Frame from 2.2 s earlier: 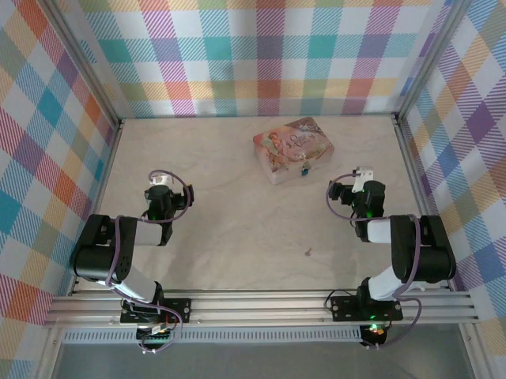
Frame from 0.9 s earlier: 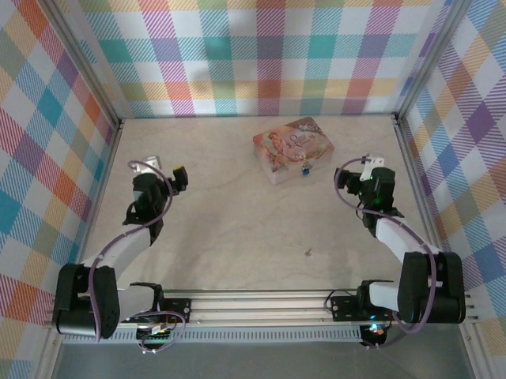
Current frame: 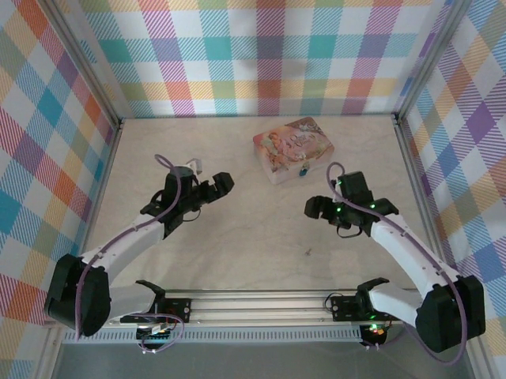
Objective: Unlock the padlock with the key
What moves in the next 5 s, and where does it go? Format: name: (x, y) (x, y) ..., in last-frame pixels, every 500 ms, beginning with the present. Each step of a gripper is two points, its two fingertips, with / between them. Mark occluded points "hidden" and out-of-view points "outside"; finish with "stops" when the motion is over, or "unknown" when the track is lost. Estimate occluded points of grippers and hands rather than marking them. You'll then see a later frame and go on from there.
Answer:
small silver key: (308, 252) (308, 252) hidden hidden hidden hidden (287, 212) (285, 195) (285, 189) stops
robot's left gripper: (211, 190)/(231, 180) (220, 193)/(240, 184) (219, 191)/(238, 181) (218, 191)/(238, 182) (218, 192)/(238, 182) (217, 191)/(237, 181) (241, 186)/(256, 182) (267, 186)/(278, 185) (278, 187)/(285, 187) stops
robot's right gripper: (309, 209)/(329, 216) (302, 248)/(316, 251) (301, 251)/(311, 253) (304, 253)/(310, 254) (308, 254)/(309, 254) (306, 245)/(306, 245) (291, 206)/(291, 207) (286, 191)/(287, 191) stops

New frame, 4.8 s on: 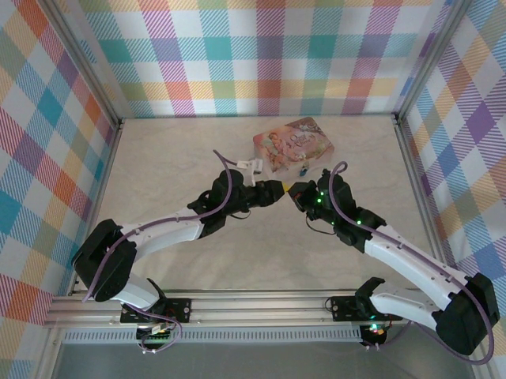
small silver key: (287, 188) (287, 188) (287, 188) (288, 188) (283, 192) (275, 198) (267, 204) (264, 207) (263, 207) (263, 207) (268, 203)
robot's left gripper: (281, 187)/(286, 187) (279, 190)/(285, 189) (281, 190)/(287, 189) (285, 192)/(287, 192) (273, 188)/(273, 188) (264, 192)/(264, 192) (260, 207)/(260, 207) (261, 207)/(261, 207) (261, 207)/(261, 207) (261, 207)/(261, 207) (255, 192)/(264, 204)
robot's right gripper: (289, 189)/(289, 189) (290, 189)/(290, 190) (291, 189)/(291, 189) (291, 189)/(291, 190) (288, 189)/(292, 192) (290, 196)/(298, 193) (276, 208)/(278, 200) (267, 212)/(268, 208) (265, 209)/(265, 207) (265, 210)/(266, 210) (270, 207)/(270, 207)

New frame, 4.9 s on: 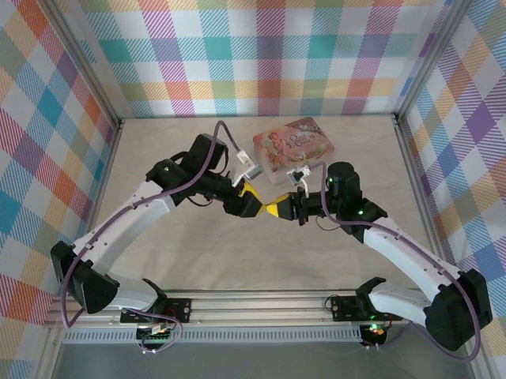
pink illustrated tin box: (293, 150) (293, 150) (293, 150) (293, 150) (292, 152) (278, 170) (268, 181) stops
small blue padlock: (304, 171) (304, 171) hidden hidden hidden hidden (263, 207) (258, 205) stops
small silver key: (263, 206) (289, 192) hidden hidden hidden hidden (316, 199) (300, 196) (287, 193) (281, 189) (280, 189)
robot's left gripper: (258, 198)/(264, 208) (250, 175)/(266, 183) (286, 168)/(301, 173) (287, 164)/(303, 170) (283, 167)/(299, 173) (262, 184)/(279, 191) (236, 190)/(255, 194) (234, 184)/(254, 188) (230, 201)/(249, 206) (240, 204)/(258, 209) (247, 208)/(262, 212)
robot's right gripper: (268, 208)/(268, 208) (293, 196)/(293, 196) (338, 202)/(338, 202) (343, 207)/(343, 207) (341, 207)/(341, 207) (335, 206)/(335, 206) (319, 204)/(319, 204) (299, 203)/(300, 203) (285, 196)/(285, 196) (281, 191)/(282, 191) (282, 191)/(282, 191)

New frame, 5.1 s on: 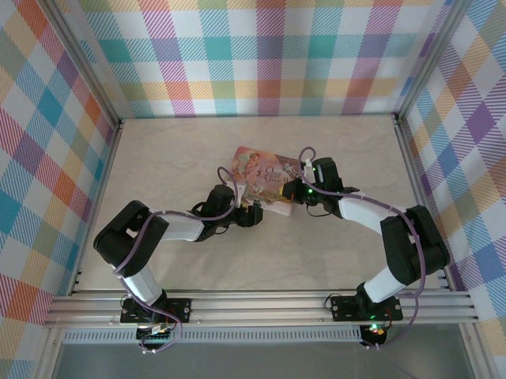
small blue padlock: (256, 205) hidden hidden hidden hidden hidden hidden (270, 202) stops
small silver key: (280, 189) (280, 189) (280, 189) (281, 189) (283, 189) (281, 193) (279, 200) (276, 207) stops
robot's left gripper: (248, 208)/(262, 212) (252, 205)/(263, 208) (256, 205)/(265, 208) (257, 205)/(264, 207) (258, 204)/(263, 205) (261, 202)/(264, 201) (265, 202)/(268, 201) stops
robot's right gripper: (282, 191)/(282, 191) (282, 191)/(283, 191) (282, 191)/(283, 191) (282, 191)/(282, 191) (282, 192)/(282, 192) (287, 194)/(287, 194) (287, 215)/(288, 215) (280, 215)/(280, 215) (277, 213)/(277, 213) stops

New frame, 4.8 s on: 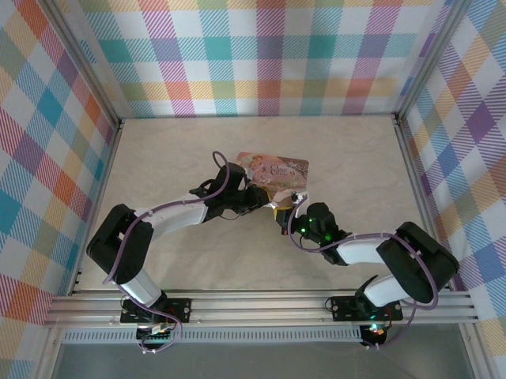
small blue padlock: (270, 202) (269, 202) (268, 201) (267, 201) (266, 202) (268, 205) (267, 207) (264, 207) (262, 207) stops
small silver key: (274, 207) (272, 206) (271, 205) (269, 204) (268, 204) (269, 207) (269, 210) (268, 211) (266, 210) stops
robot's left gripper: (265, 202)/(269, 200) (265, 202)/(269, 200) (265, 202)/(268, 200) (264, 200)/(267, 198) (263, 199)/(267, 198) (265, 206)/(268, 204) (262, 208)/(268, 204) (251, 205)/(263, 197) (251, 211)/(260, 200) (255, 208)/(260, 199) (258, 207)/(260, 204)
robot's right gripper: (276, 210)/(276, 210) (275, 209)/(276, 209) (273, 207)/(273, 207) (269, 204)/(269, 204) (268, 204)/(269, 204) (270, 210)/(270, 210) (270, 213)/(270, 213) (269, 214)/(269, 214) (266, 211)/(266, 211) stops

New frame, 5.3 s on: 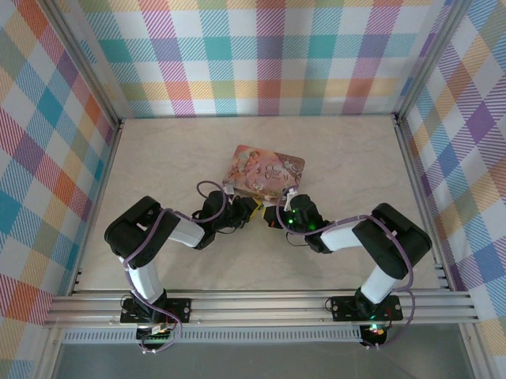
robot's right gripper: (263, 211)/(263, 211) (263, 210)/(270, 211) (272, 203)/(290, 190) (275, 214)/(286, 189) (270, 221)/(275, 205) (269, 216)/(272, 208) (267, 211)/(269, 205) (268, 208)/(269, 207) stops

